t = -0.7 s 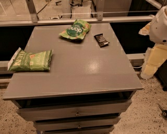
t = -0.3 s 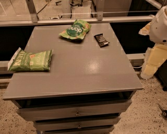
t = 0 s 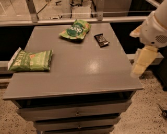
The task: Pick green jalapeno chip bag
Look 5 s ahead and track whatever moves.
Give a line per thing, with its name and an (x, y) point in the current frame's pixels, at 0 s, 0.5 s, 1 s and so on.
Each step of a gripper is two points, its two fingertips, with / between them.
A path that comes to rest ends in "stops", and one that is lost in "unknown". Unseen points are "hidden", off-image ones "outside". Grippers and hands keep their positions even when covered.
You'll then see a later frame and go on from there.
green jalapeno chip bag: (31, 60) (31, 60) (31, 60) (31, 60) (31, 60) (30, 61) (30, 61) (29, 60) (28, 57) (34, 49) (43, 38)
robot gripper: (134, 75)/(131, 34) (108, 73)/(107, 37) (89, 70)/(91, 38) (73, 66)/(78, 38) (57, 63)/(65, 38) (49, 64)/(56, 42) (40, 65)/(46, 47) (35, 63)/(39, 51) (36, 58)/(38, 53) (42, 47)/(44, 43) (52, 36)/(54, 32)

